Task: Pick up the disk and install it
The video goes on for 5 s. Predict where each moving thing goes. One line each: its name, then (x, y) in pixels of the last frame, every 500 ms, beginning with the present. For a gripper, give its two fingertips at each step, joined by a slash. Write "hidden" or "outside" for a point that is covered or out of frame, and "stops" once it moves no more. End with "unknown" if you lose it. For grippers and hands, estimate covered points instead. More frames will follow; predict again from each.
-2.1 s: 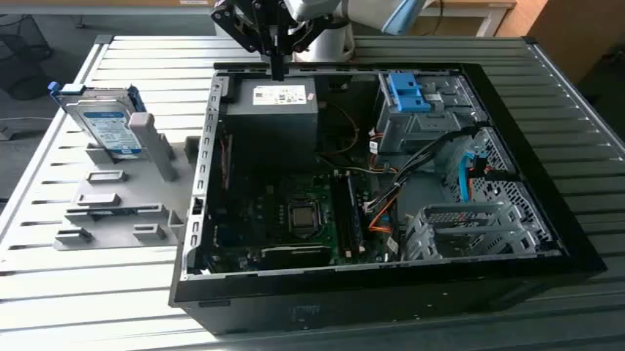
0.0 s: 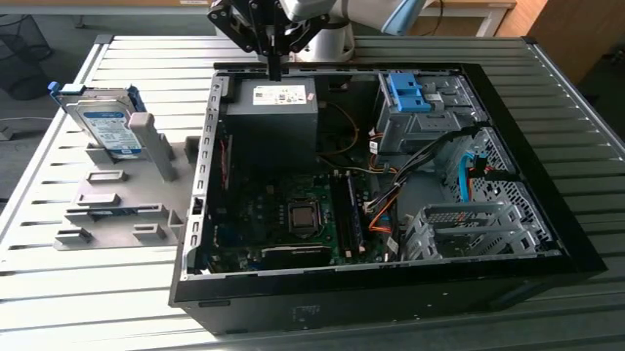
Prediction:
gripper: (282, 77)/(282, 77) (279, 77)/(278, 77) (277, 77)/(276, 77) (276, 77)/(276, 77) (275, 77)/(275, 77) (274, 77)/(273, 77) (273, 78)/(272, 78) stops

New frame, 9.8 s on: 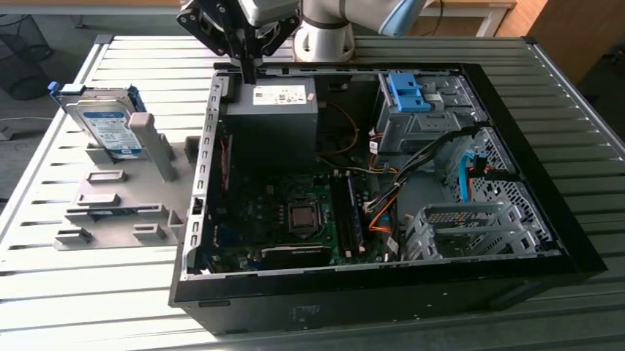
gripper: (258, 80)/(257, 80) (257, 80)/(256, 80) (252, 81)/(252, 81) (250, 81)/(249, 81) (248, 81)/(248, 81) (247, 82)/(247, 82) (242, 82)/(241, 82) stops

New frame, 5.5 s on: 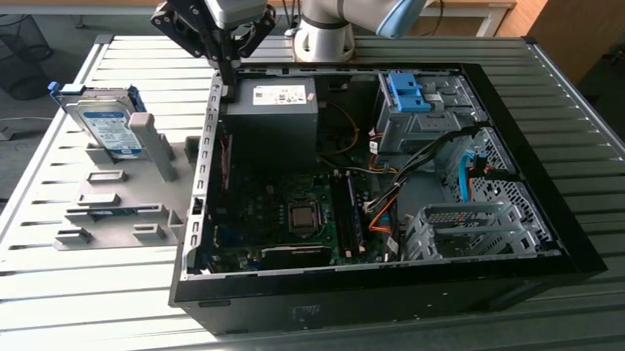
gripper: (237, 82)/(237, 82) (236, 82)/(235, 82) (235, 82)/(235, 82) (234, 82)/(233, 82) (230, 80)/(230, 80) (230, 80)/(229, 80) (228, 80)/(228, 80) (225, 80)/(225, 80) (223, 81)/(222, 81) (219, 81)/(219, 81) (217, 81)/(217, 81)

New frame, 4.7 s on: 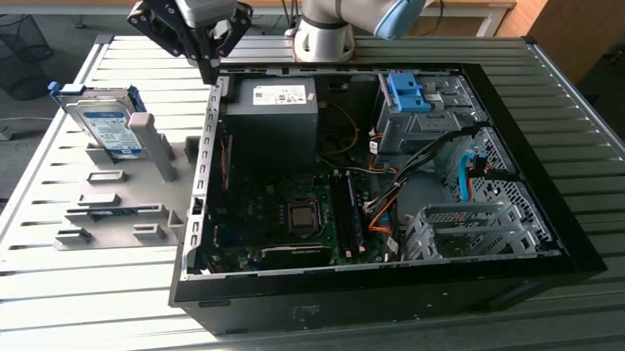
gripper: (219, 81)/(218, 81) (216, 81)/(216, 81) (214, 81)/(214, 81) (212, 81)/(212, 81) (211, 82)/(211, 82) (210, 82)/(209, 82) stops

